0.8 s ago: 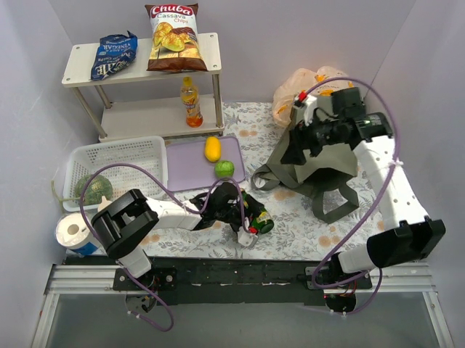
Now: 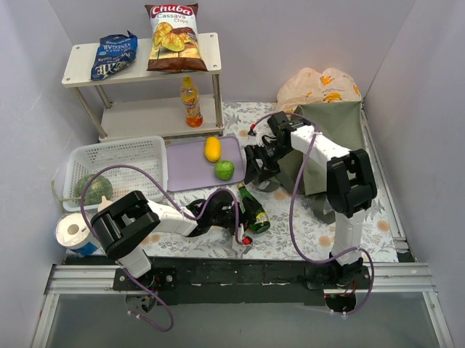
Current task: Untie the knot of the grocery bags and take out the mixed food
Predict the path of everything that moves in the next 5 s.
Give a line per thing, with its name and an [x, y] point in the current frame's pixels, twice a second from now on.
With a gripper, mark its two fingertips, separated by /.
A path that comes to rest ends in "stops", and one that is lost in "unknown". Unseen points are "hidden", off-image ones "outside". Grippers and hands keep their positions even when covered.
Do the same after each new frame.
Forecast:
green glass bottle: [255, 212] [256, 212] [255, 209] [255, 200] [254, 196] [254, 198] [254, 202] [253, 207] hidden hidden hidden
robot's left gripper: [260, 207]/[251, 220] [260, 207]/[251, 220] [260, 206]/[251, 219] [246, 181]/[247, 208] [231, 190]/[247, 211] [246, 197]/[260, 215] [247, 194]/[261, 213] [254, 199]/[265, 219] [261, 203]/[267, 218] [246, 172]/[258, 187] [183, 129]/[201, 131]
robot's right gripper: [245, 183]/[258, 182] [234, 189]/[246, 187] [237, 193]/[240, 193] [237, 171]/[240, 169] [246, 184]/[249, 181] [248, 170]/[251, 166] [247, 186]/[250, 181] [248, 189]/[250, 184] [247, 191]/[254, 179] [272, 130]/[294, 114] [281, 133]/[303, 121]

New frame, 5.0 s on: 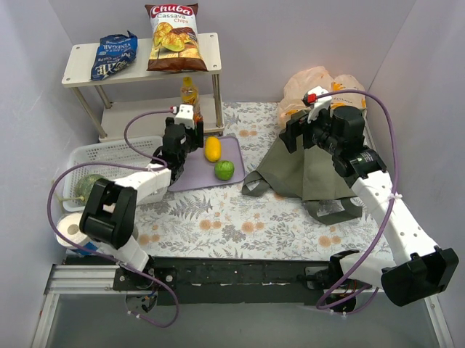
olive green tote bag: [320, 157] [320, 157] [320, 157] [320, 157] [320, 157] [320, 157] [320, 157] [316, 144] [296, 161] [303, 179] [325, 166]
pale orange plastic bag: [322, 97] [322, 97] [322, 97] [322, 97] [322, 97] [322, 97] [322, 97] [323, 95] [327, 103] [328, 107] [328, 107]
robot's left gripper: [182, 127]/[200, 129] [159, 112]/[176, 110] [156, 105]/[172, 103] [150, 103]/[173, 98] [148, 111]/[172, 107] [155, 118]/[181, 116] [164, 126]/[189, 126] [158, 121]/[185, 123] [156, 125]/[183, 129] [166, 134]/[192, 141] [170, 122]/[195, 131]
robot's right gripper: [281, 133]/[304, 121] [287, 134]/[310, 121] [291, 132]/[314, 118] [290, 132]/[313, 118] [295, 141]/[317, 126] [321, 204]/[325, 176] [327, 215]/[321, 192] [319, 177]/[319, 177] [331, 128]/[331, 128] [342, 162]/[342, 162] [354, 134]/[382, 111]

